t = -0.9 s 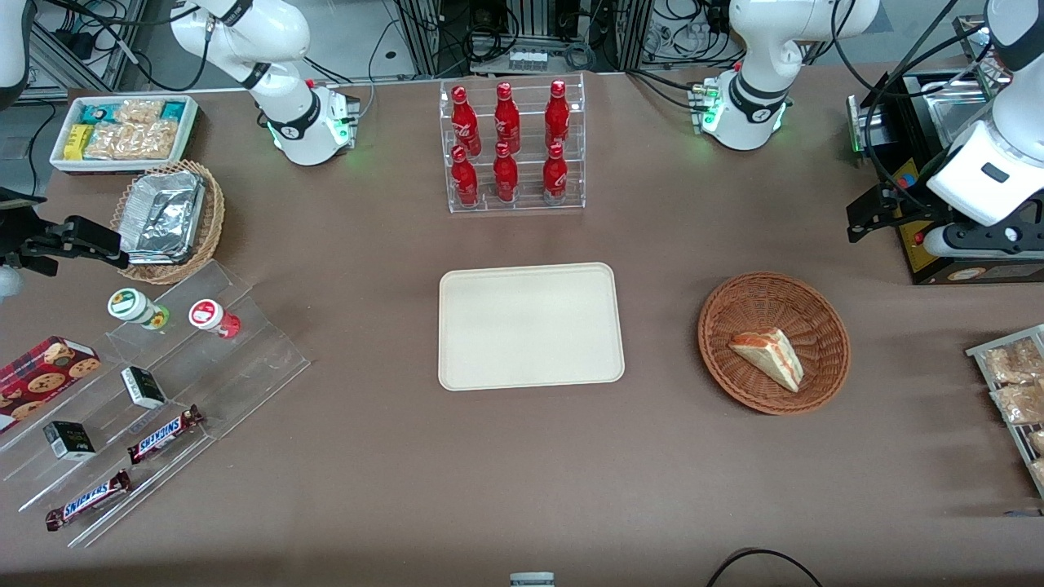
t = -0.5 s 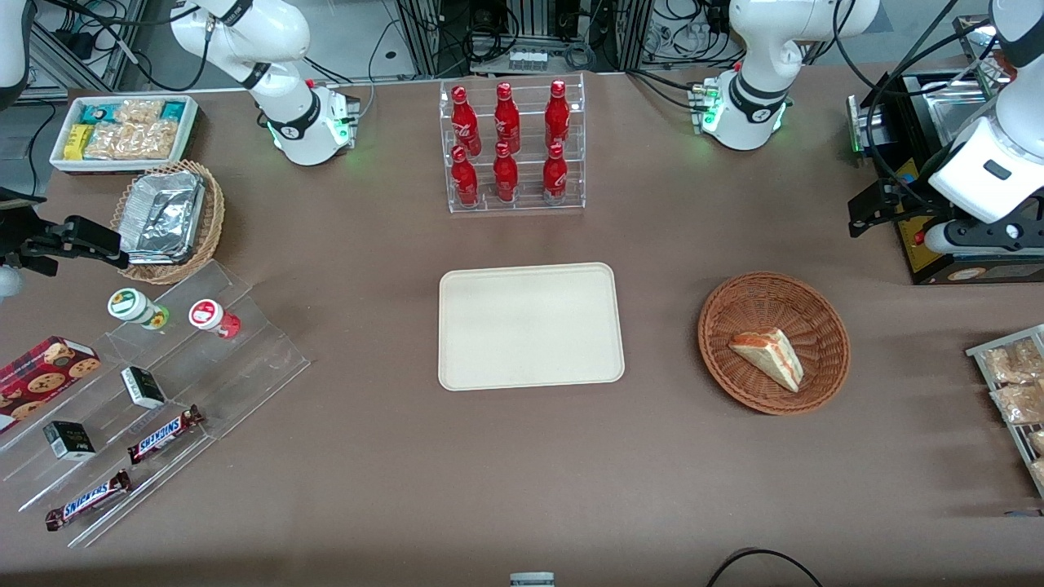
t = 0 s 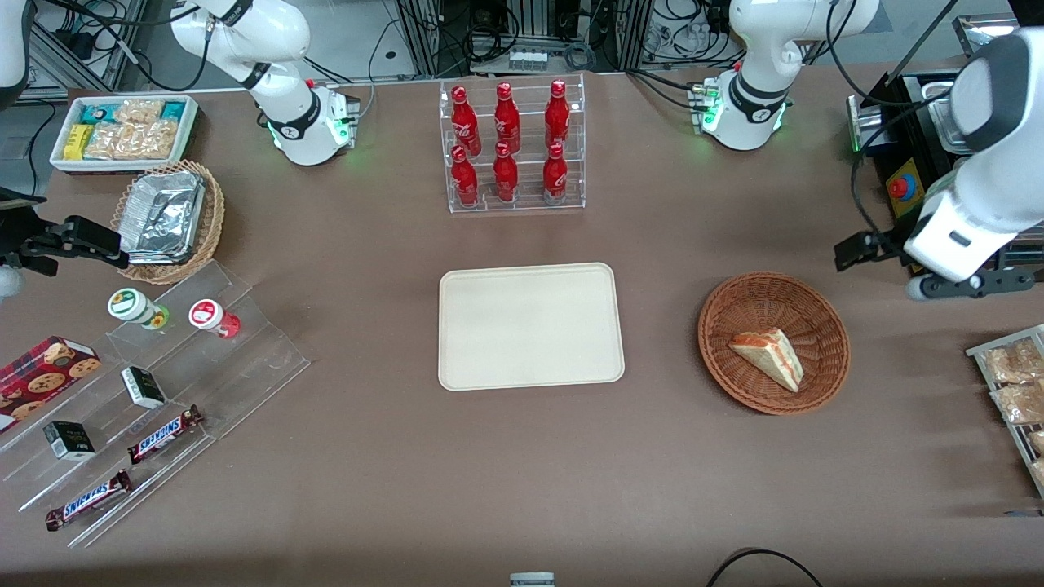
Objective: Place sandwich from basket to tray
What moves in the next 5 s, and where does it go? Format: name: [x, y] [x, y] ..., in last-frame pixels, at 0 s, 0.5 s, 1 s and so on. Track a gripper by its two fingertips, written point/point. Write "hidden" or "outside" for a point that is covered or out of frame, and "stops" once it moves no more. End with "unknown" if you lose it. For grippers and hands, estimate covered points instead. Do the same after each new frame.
triangular sandwich: [770, 355] [770, 355] [770, 355] [770, 355] [770, 355] [779, 354] [747, 340] [634, 335] [557, 328] [538, 322] [532, 319]
gripper: [840, 266]/[898, 260] [799, 318]/[838, 292] [769, 338]/[802, 311] [761, 349]/[792, 322] [759, 354]/[784, 332] [770, 352]/[778, 345] [747, 317]/[755, 313] [623, 300]/[631, 298] [548, 296]/[555, 295] [529, 291]/[537, 291] [525, 292]/[535, 292]

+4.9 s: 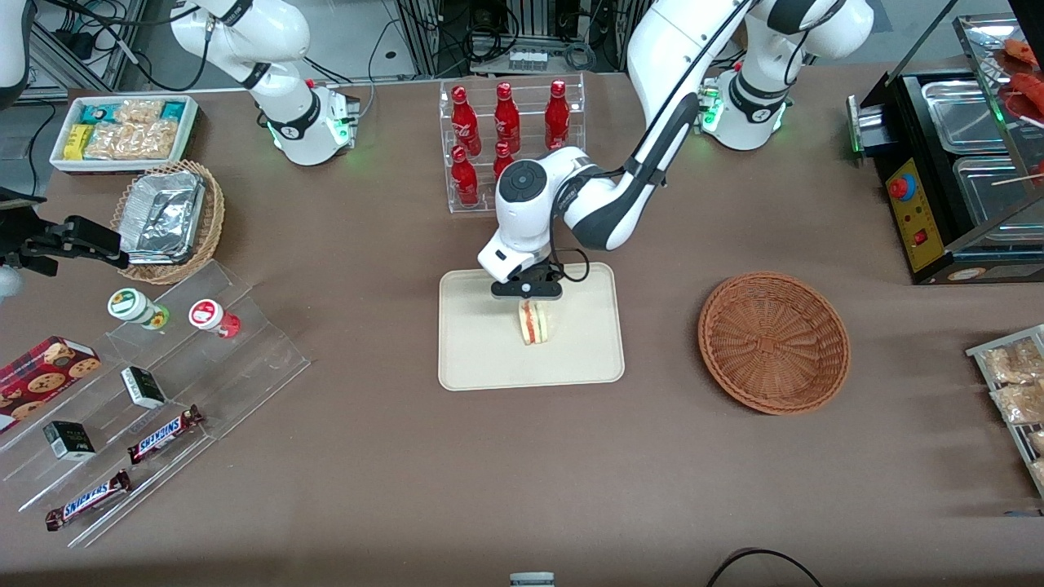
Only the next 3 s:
gripper: [527, 292]/[533, 292] [517, 295]/[549, 294] [544, 298]/[591, 288] [645, 291]/[698, 271] [755, 270]/[815, 254] [841, 241]/[905, 232] [892, 224]/[958, 218]

